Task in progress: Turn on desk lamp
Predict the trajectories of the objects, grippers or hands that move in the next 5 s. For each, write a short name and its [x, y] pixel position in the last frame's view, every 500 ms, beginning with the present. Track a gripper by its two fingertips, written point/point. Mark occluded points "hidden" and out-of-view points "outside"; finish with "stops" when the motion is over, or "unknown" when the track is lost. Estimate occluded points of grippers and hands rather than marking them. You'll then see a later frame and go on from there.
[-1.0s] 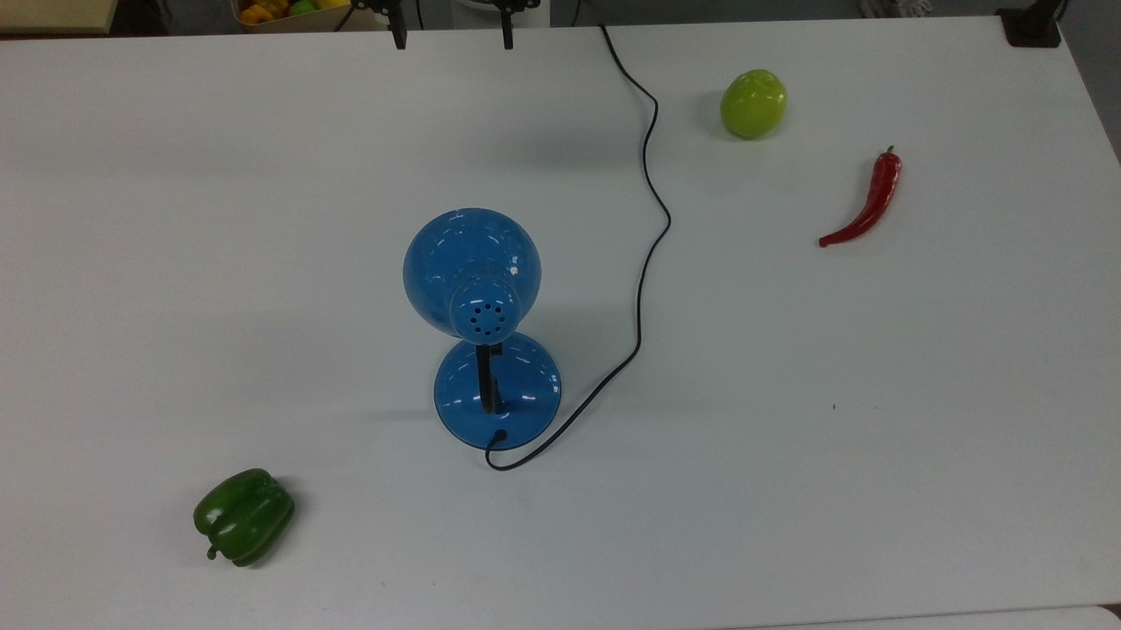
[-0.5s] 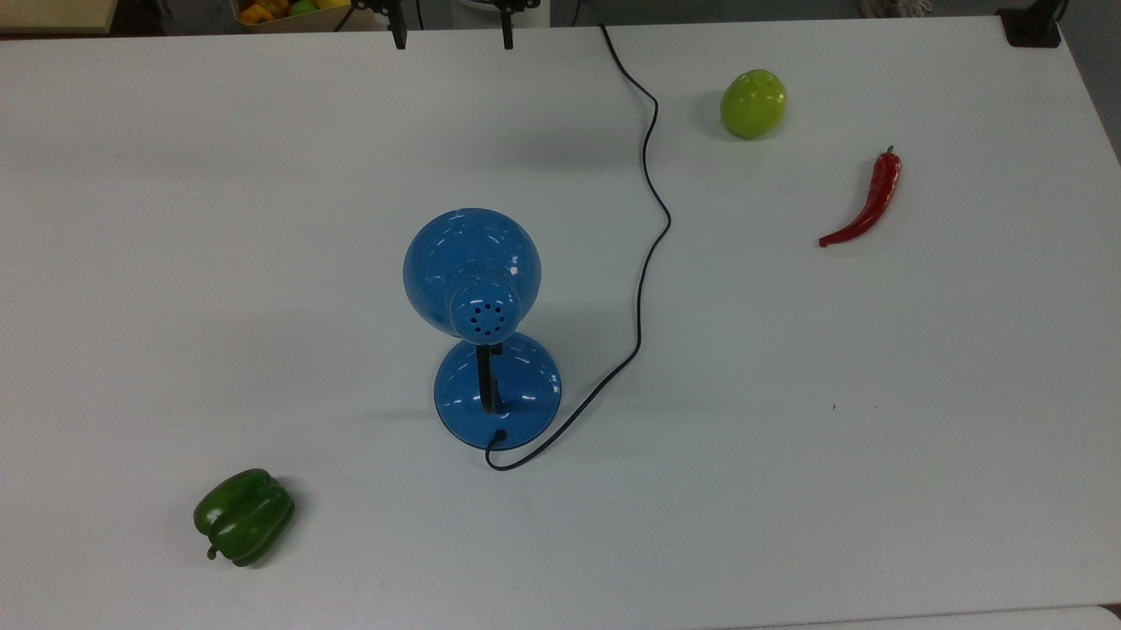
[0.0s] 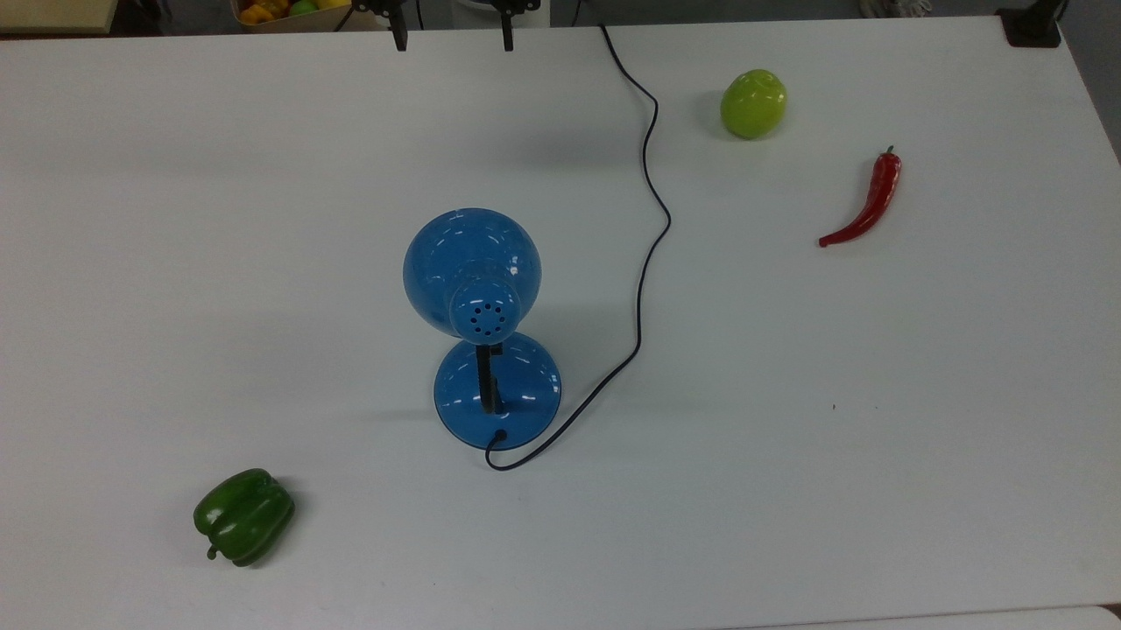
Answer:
black two-finger robot gripper: [401, 49]/[508, 49] [428, 61]/[486, 61] [454, 77]/[463, 77] [460, 124]/[469, 124] [473, 201]/[482, 201] [478, 266]/[487, 266] [481, 311]/[490, 311] [491, 337]/[499, 337] [492, 350]/[499, 350] [492, 352]/[499, 352] [494, 360]/[501, 360]

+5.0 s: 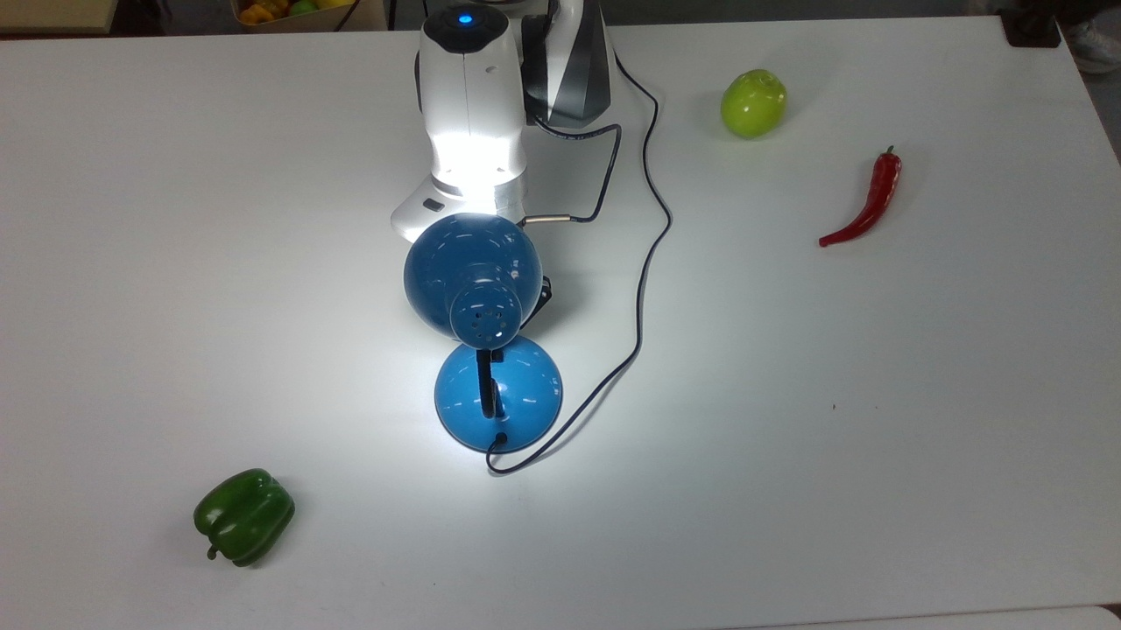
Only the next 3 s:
black two-finger robot gripper: [494, 360]/[501, 360] [494, 342]/[503, 342] [489, 281]/[512, 280] [464, 205]/[531, 204] [433, 124]/[527, 128] [396, 94]/[492, 105] [385, 89]/[487, 91]

